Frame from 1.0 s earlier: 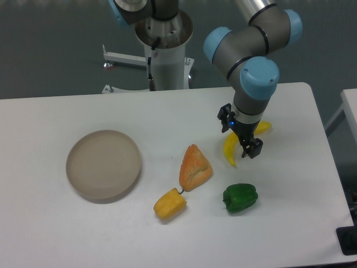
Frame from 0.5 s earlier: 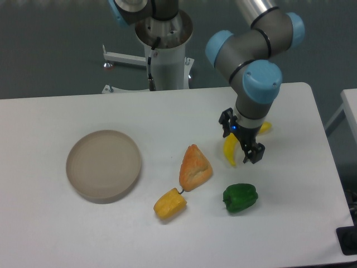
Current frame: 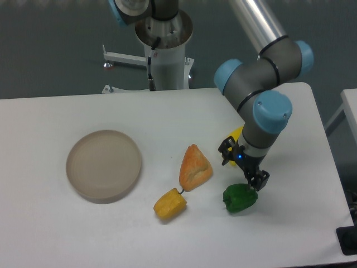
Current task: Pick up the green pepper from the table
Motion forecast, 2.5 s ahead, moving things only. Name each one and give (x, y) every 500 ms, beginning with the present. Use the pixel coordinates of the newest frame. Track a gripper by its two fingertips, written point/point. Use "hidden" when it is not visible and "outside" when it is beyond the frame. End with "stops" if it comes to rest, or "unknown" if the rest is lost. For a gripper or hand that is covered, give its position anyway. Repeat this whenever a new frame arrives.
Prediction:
green pepper: (240, 198) (240, 198) (240, 198) (239, 191) (234, 174) (230, 158)
gripper: (247, 188)/(226, 165) (245, 201)/(224, 178) (250, 208)/(229, 186) (250, 212)/(230, 190) (248, 203)/(241, 196) (235, 164)/(227, 156)

